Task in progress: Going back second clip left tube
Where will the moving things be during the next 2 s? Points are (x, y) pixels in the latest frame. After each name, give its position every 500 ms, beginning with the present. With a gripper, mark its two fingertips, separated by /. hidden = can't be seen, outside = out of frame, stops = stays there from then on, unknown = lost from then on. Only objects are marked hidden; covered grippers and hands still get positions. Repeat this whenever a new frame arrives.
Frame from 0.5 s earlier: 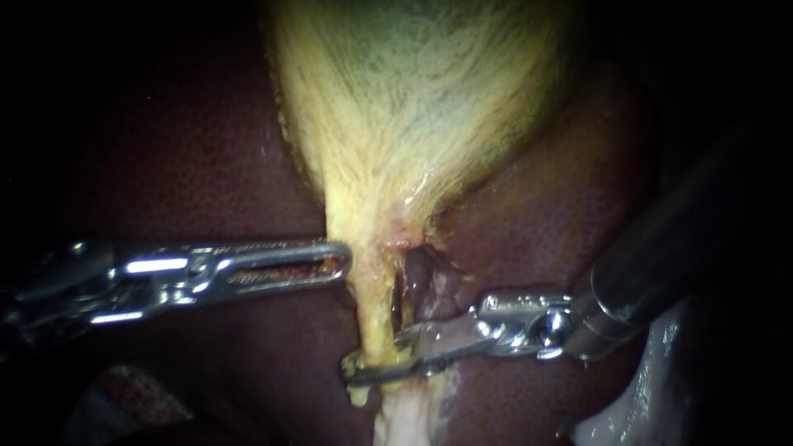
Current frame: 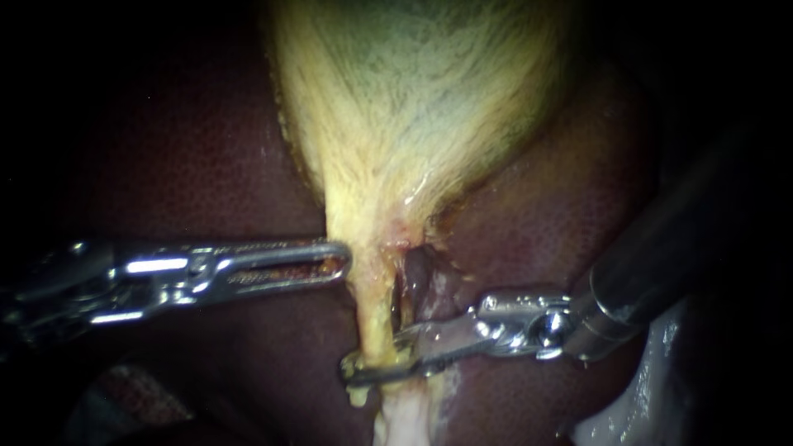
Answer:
pale plastic surgical clip: (373, 373) (382, 356) stops
right gripper: (346, 363)/(346, 380) (354, 334)/(364, 394) (394, 301)/(394, 370) (441, 278)/(447, 351) (488, 255)/(501, 331)

